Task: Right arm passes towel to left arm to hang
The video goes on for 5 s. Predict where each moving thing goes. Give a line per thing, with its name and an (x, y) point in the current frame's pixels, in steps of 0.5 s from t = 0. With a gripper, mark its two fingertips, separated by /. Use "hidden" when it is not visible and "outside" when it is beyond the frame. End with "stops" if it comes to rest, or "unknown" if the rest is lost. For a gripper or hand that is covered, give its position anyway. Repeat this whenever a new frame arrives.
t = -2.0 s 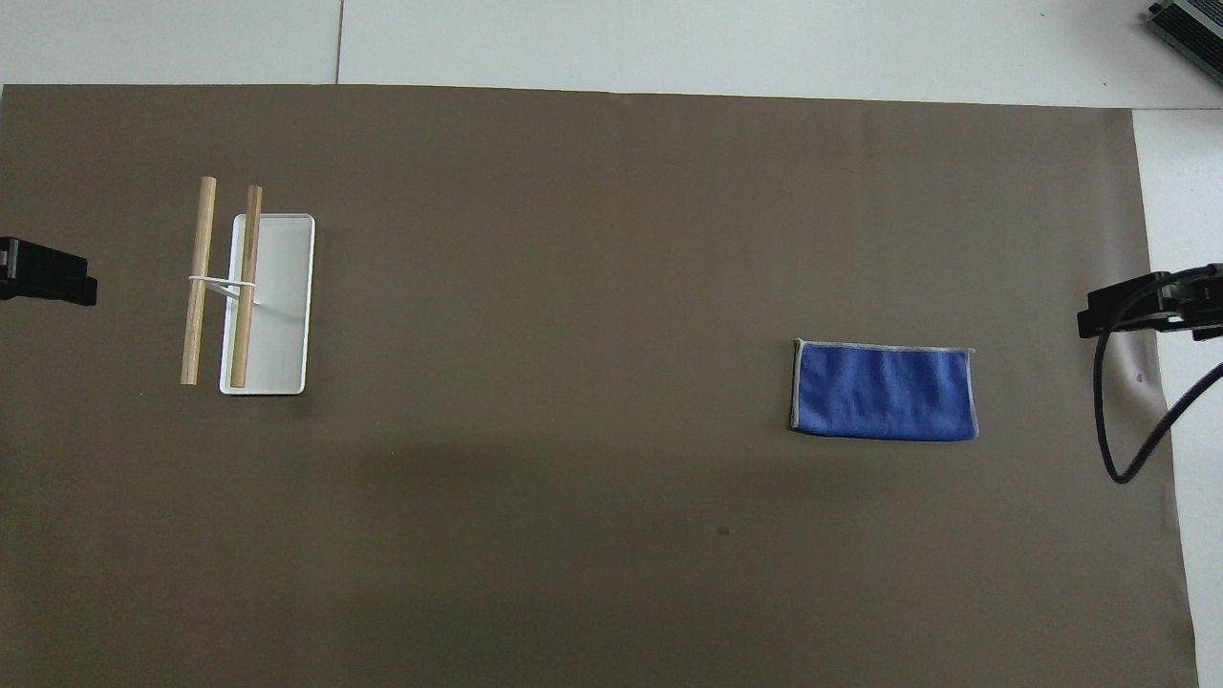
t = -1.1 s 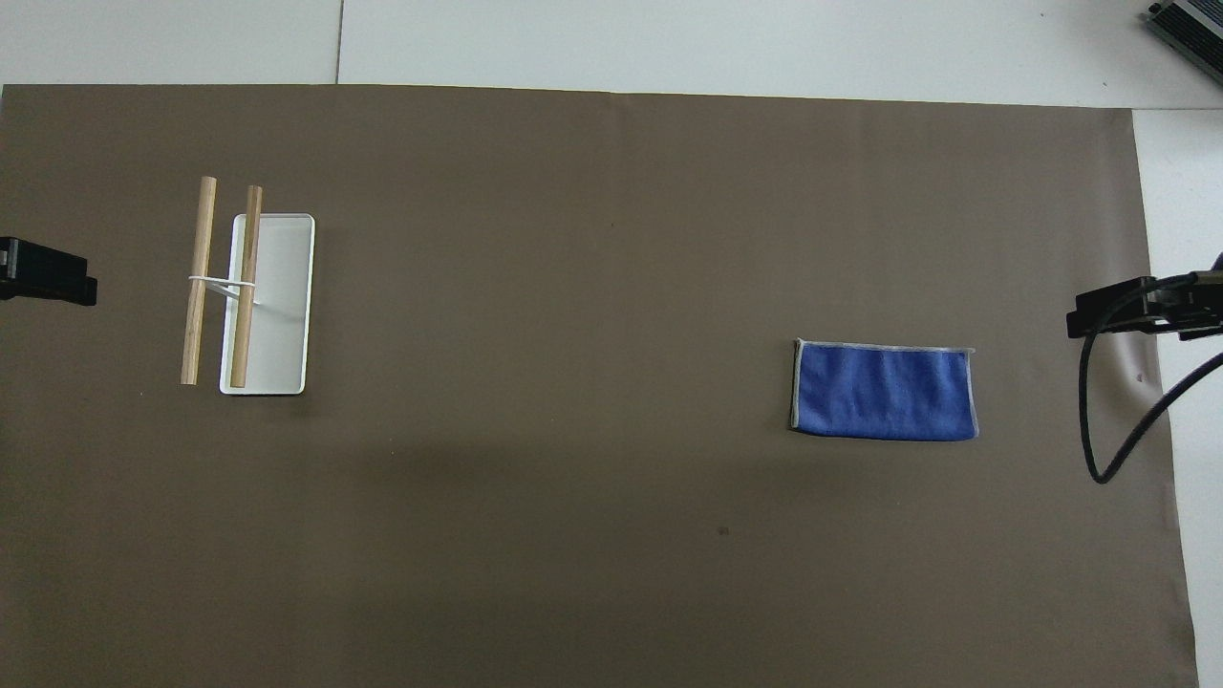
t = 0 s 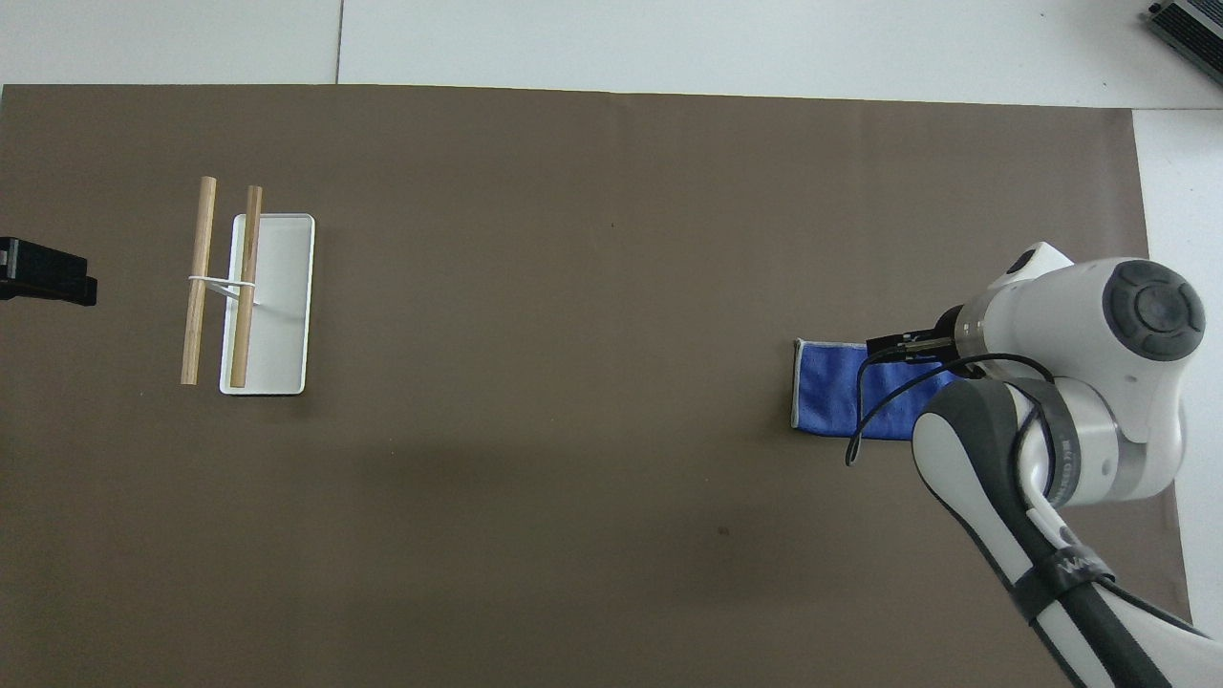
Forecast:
blue towel: (885, 390) (885, 390) (885, 390) (885, 390) (881, 384) (830, 321) (778, 275) (711, 257) (628, 236) (560, 264) (536, 272)
robot's left gripper: (81, 291)/outside (81, 291)/outside (81, 291)/outside (81, 291)/outside (81, 291)/outside (81, 291)/outside (81, 291)/outside (85, 291)/outside (193, 283)/(98, 310) (339, 220)/(300, 303) (427, 229)/(412, 316)
robot's right gripper: (948, 344)/(876, 350) (935, 370)/(869, 374) (931, 380)/(869, 382) (905, 379)/(885, 380) (887, 360)/(884, 360) (852, 306)/(849, 306) (808, 264)/(806, 264) (739, 248)/(737, 247) (657, 223)/(656, 221) (581, 248)/(580, 245) (564, 256)/(564, 252)

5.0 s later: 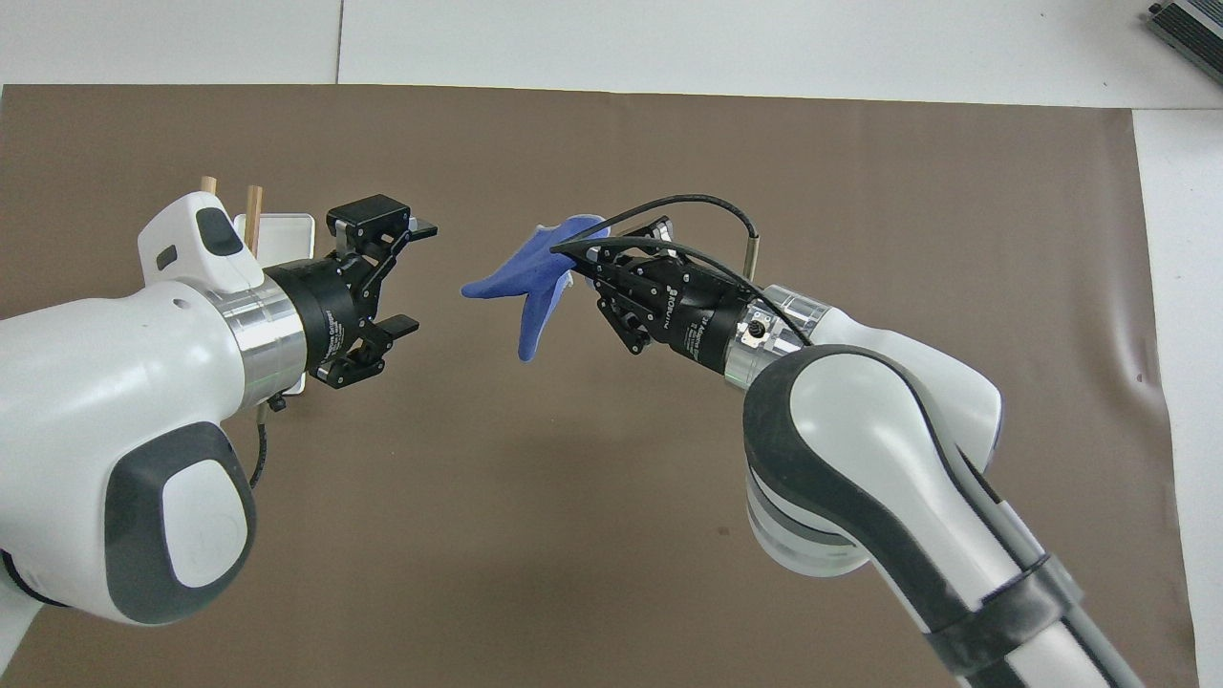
blue towel: (537, 271) (522, 279) (522, 277) (523, 277) (522, 277) (520, 273) (516, 271) (514, 272) (446, 287) (379, 281) (286, 265)
robot's left gripper: (424, 228)/(408, 315) (455, 218)/(449, 305) (444, 218)/(443, 266) (446, 232)/(446, 252) (453, 216)/(451, 283) (472, 235)/(469, 277) (472, 255)/(472, 257) (463, 247)/(463, 249) (425, 229)/(425, 231) (349, 211)/(349, 213) (244, 200)/(244, 202)
robot's right gripper: (566, 255)/(566, 252) (551, 261)/(552, 258) (551, 261)/(552, 257) (551, 261)/(552, 257) (552, 261)/(552, 257) (548, 255)/(548, 252) (542, 253)/(542, 250) (557, 267)/(558, 226) (641, 286)/(600, 241) (762, 248)/(702, 233) (913, 228)/(837, 237)

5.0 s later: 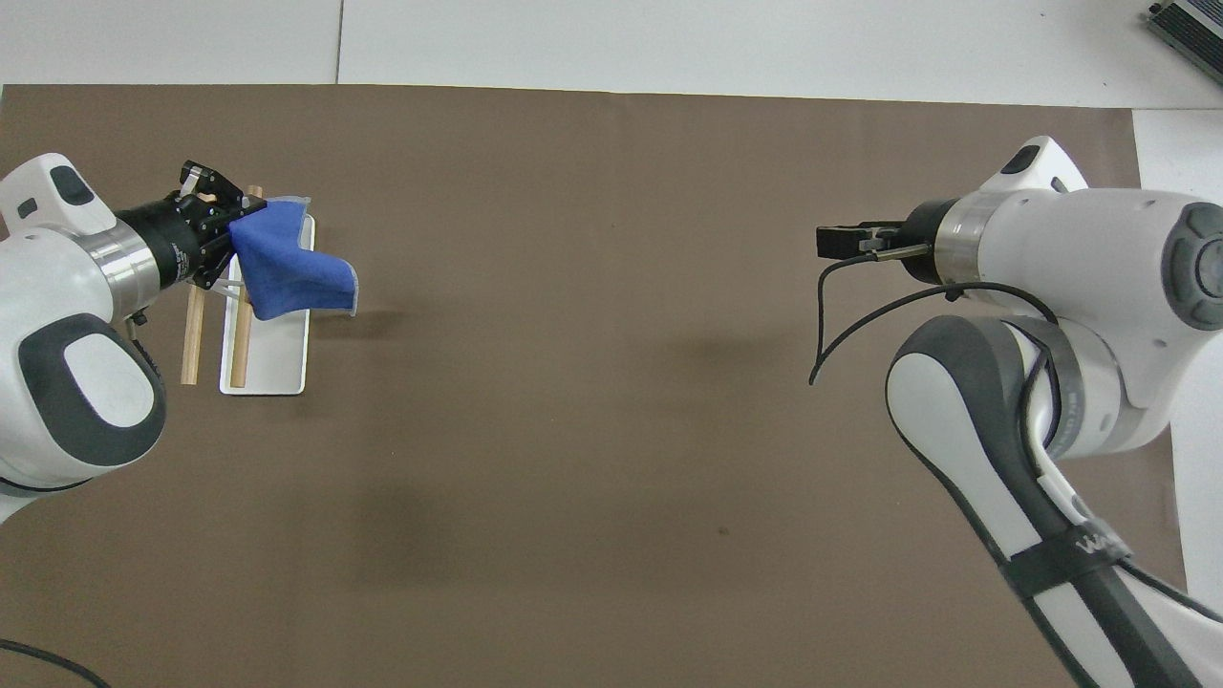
blue towel: (289, 266) (255, 257) (233, 254) (220, 253) (209, 252) (213, 256) (227, 267) (224, 270) (225, 278) (240, 284) (243, 285)
robot's left gripper: (251, 201)/(251, 203) (177, 200)/(177, 201) (134, 201)/(135, 203) (106, 204)/(106, 206) (101, 202)/(101, 204) (103, 208)/(103, 210) (125, 236)/(125, 240) (127, 219)/(120, 264) (110, 218)/(99, 280) (133, 246)/(94, 292) (64, 227)/outside
robot's right gripper: (904, 228)/(829, 236) (1046, 247)/(954, 256) (1194, 311)/(1087, 305) (1180, 330)/(1074, 323) (1179, 331)/(1073, 323) (1167, 333)/(1061, 327) stops

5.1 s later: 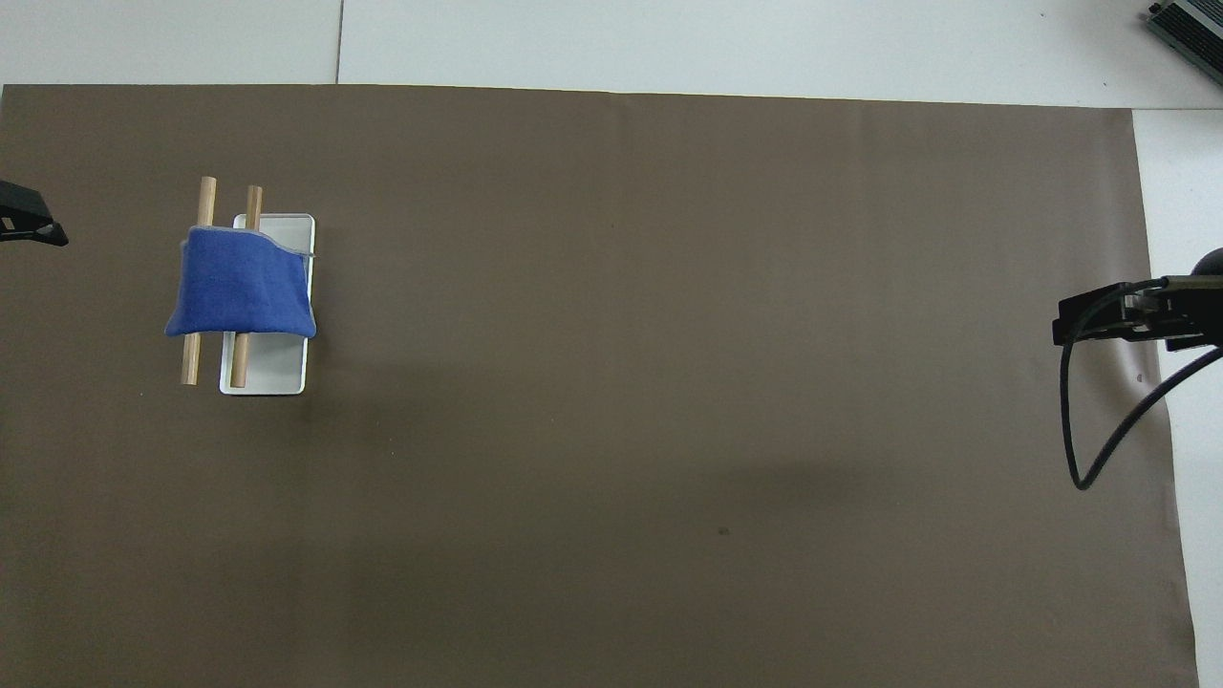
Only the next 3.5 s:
robot's left gripper: (52, 232)/outside (83, 236)/outside (101, 234)/outside (107, 239)/outside (114, 265)/(1, 273) (137, 284)/(28, 288) stops

